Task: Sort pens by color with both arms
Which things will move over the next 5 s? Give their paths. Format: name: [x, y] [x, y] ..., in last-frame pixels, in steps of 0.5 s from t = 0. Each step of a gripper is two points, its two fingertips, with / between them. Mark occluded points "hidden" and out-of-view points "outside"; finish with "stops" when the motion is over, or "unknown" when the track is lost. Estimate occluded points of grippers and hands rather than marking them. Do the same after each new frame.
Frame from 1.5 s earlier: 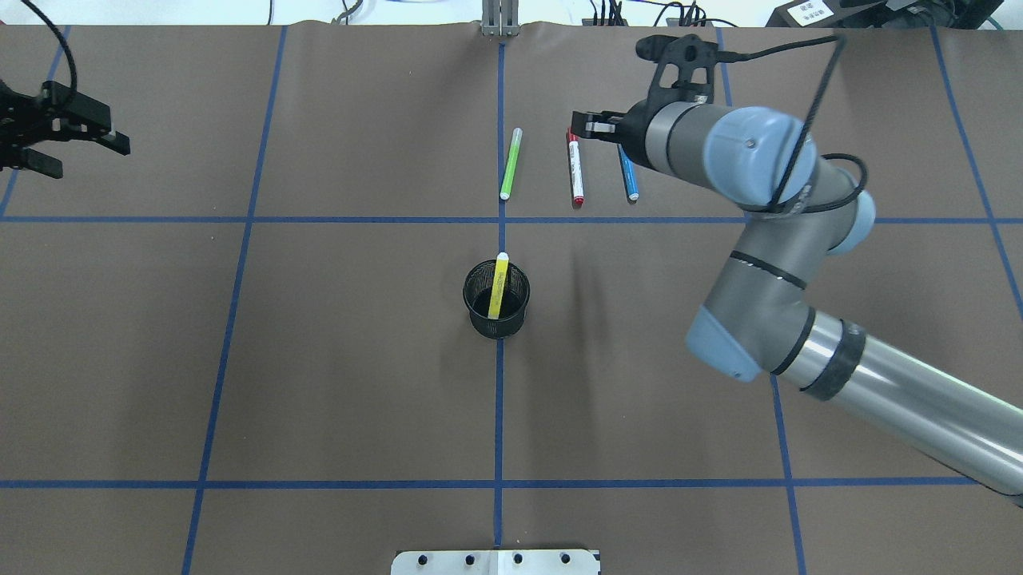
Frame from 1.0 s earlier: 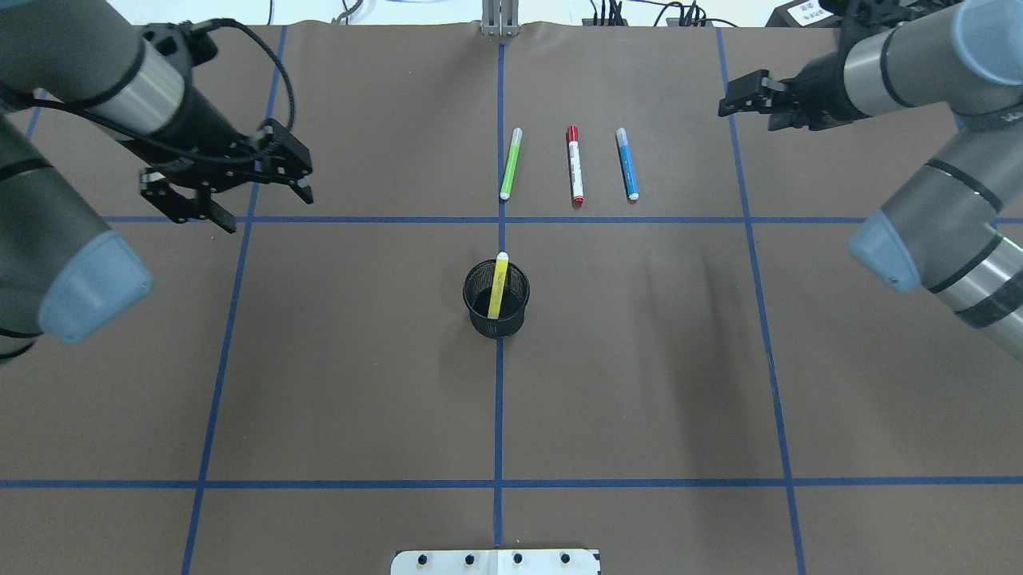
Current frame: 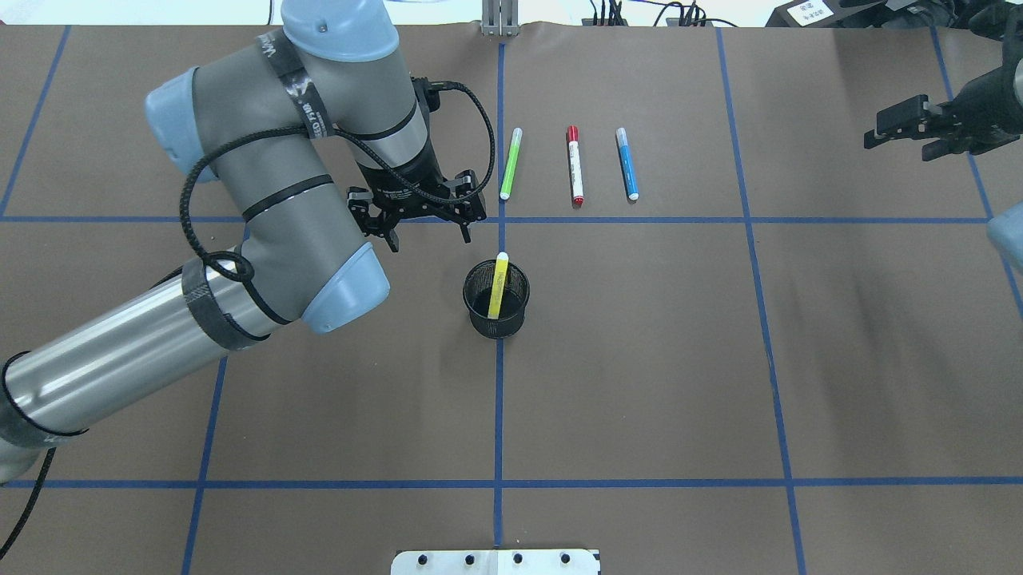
yellow highlighter pen: [499, 286] [499, 286] [499, 286] [499, 286] [499, 286] [499, 286] [488, 230] [470, 124] hidden hidden hidden
robot's left gripper: [398, 246]/[464, 237] [442, 234]/[505, 232] [475, 256]/[533, 256] [481, 260]/[523, 261] [488, 263]/[513, 263] [492, 255]/[504, 256] [478, 202]/[492, 201] [456, 94]/[470, 92] [426, 32]/[438, 29] [425, 79]/[436, 77] [431, 99]/[441, 97]
robot's right gripper: [868, 144]/[922, 154] [895, 151]/[952, 152] [895, 152]/[953, 152] [894, 153]/[952, 153] [893, 151]/[951, 152] [892, 148]/[950, 148] [892, 143]/[951, 143] [888, 130]/[948, 129] [886, 121]/[946, 118] stops

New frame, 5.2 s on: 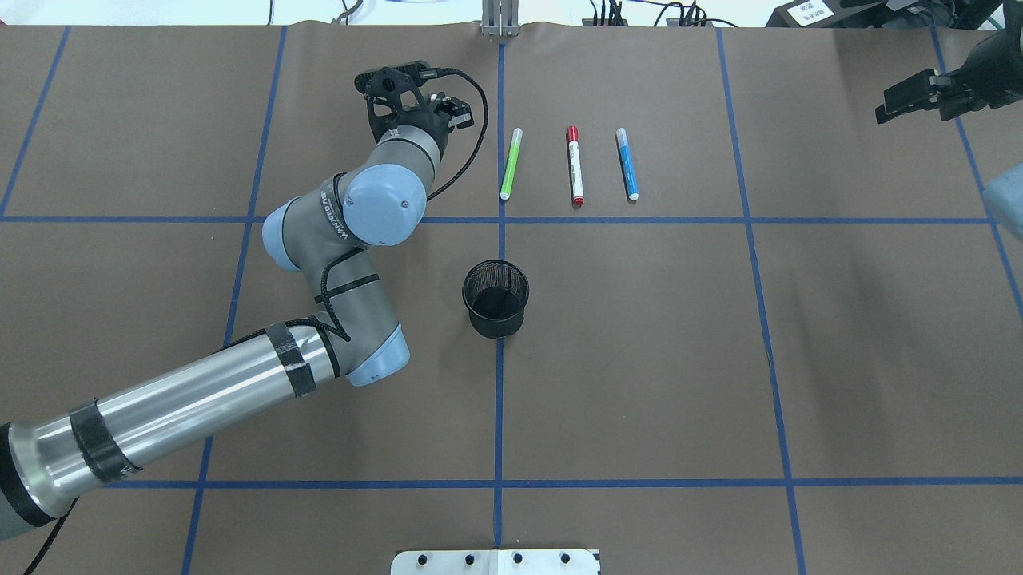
robot's left gripper: [433, 107]/[443, 106] [426, 118]/[459, 113] [420, 114]/[478, 112] [339, 97]/[401, 110] [137, 79]/[205, 102] outside/[7, 121] outside outside stops
robot's right gripper: [880, 117]/[940, 115] [880, 118]/[940, 115] [878, 117]/[938, 114] [866, 100]/[928, 97] [882, 94]/[947, 92] [956, 122]/[1016, 117] [1013, 165]/outside stops

